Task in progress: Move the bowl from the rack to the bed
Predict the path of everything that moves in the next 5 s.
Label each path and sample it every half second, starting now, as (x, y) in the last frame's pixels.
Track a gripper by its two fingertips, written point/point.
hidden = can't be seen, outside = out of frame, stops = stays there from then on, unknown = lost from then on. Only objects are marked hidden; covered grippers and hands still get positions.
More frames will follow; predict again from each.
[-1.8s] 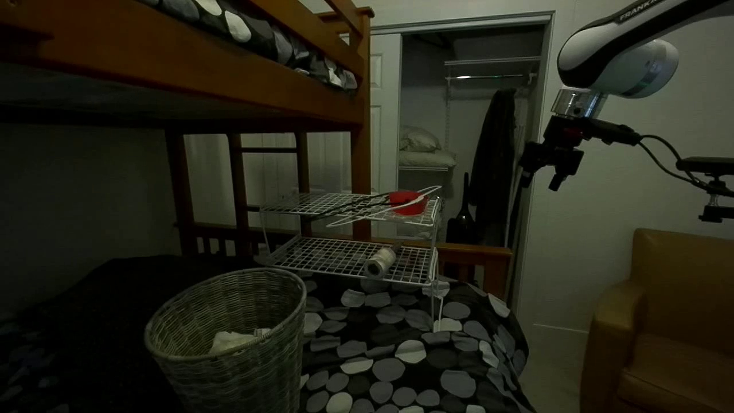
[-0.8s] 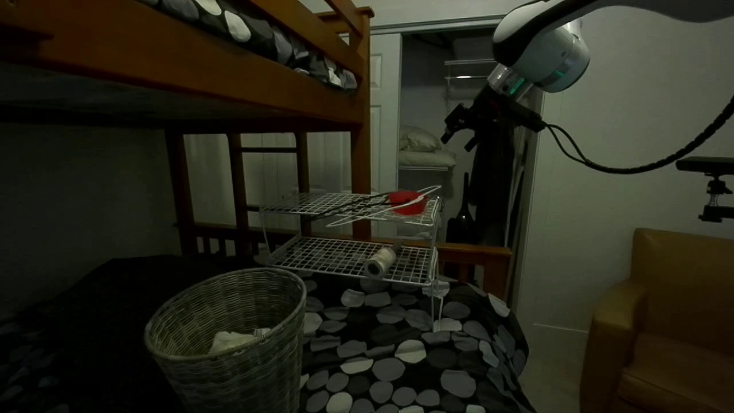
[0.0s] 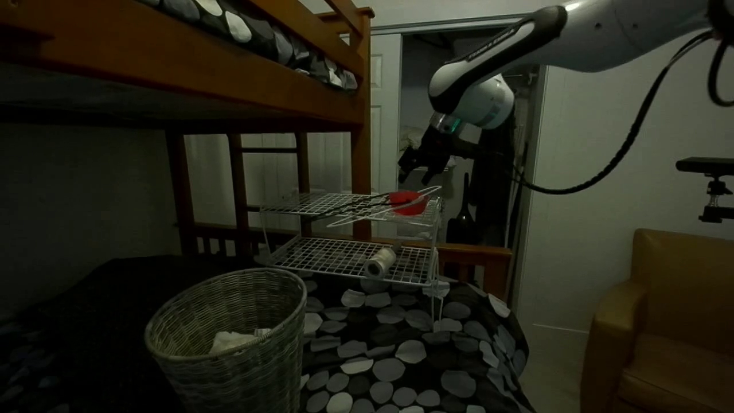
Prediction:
red bowl: (406, 203) (406, 203) (406, 203) (407, 203) (411, 202) (401, 188) (392, 174) (377, 161) (382, 151) (416, 160) (429, 174)
gripper: (423, 183)/(402, 182) (393, 193)/(373, 197) (399, 189)/(378, 193) (399, 200)/(383, 201) (396, 201)/(391, 201) (388, 184)/(388, 184) (378, 160)/(378, 160) (367, 149)/(366, 149) (366, 133)/(366, 132) (410, 145)/(410, 145) (417, 162)/(416, 162)

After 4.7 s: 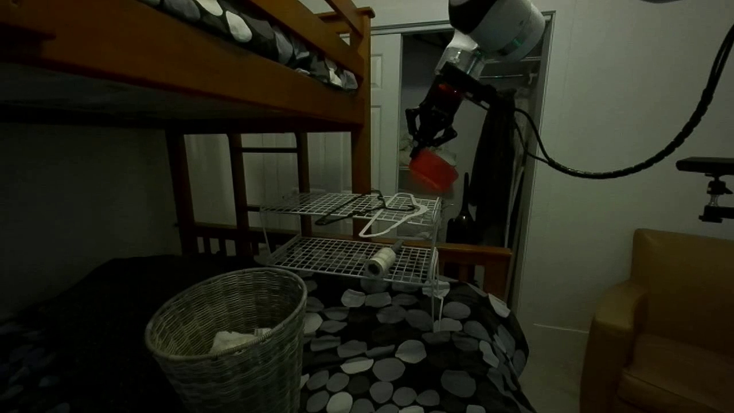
red bowl: (434, 171) (424, 178) (398, 211) (416, 228) (416, 265) (407, 312) (402, 346) (401, 370) (402, 378) (409, 382) (399, 384)
gripper: (415, 160)/(414, 160) (403, 166)/(402, 166) (374, 202)/(373, 202) (396, 230)/(395, 229) (390, 258)/(388, 259) (393, 328)/(393, 329) (391, 340)/(391, 341) (375, 370)/(375, 371) (399, 402)/(399, 404) (399, 409)/(399, 410) (383, 400)/(382, 401)

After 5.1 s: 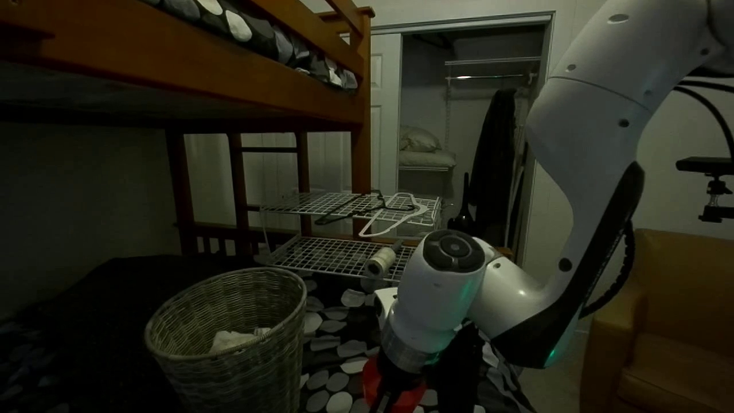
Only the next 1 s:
red bowl: (393, 384) (375, 409) (381, 411)
gripper: (379, 408)/(378, 409) outside outside

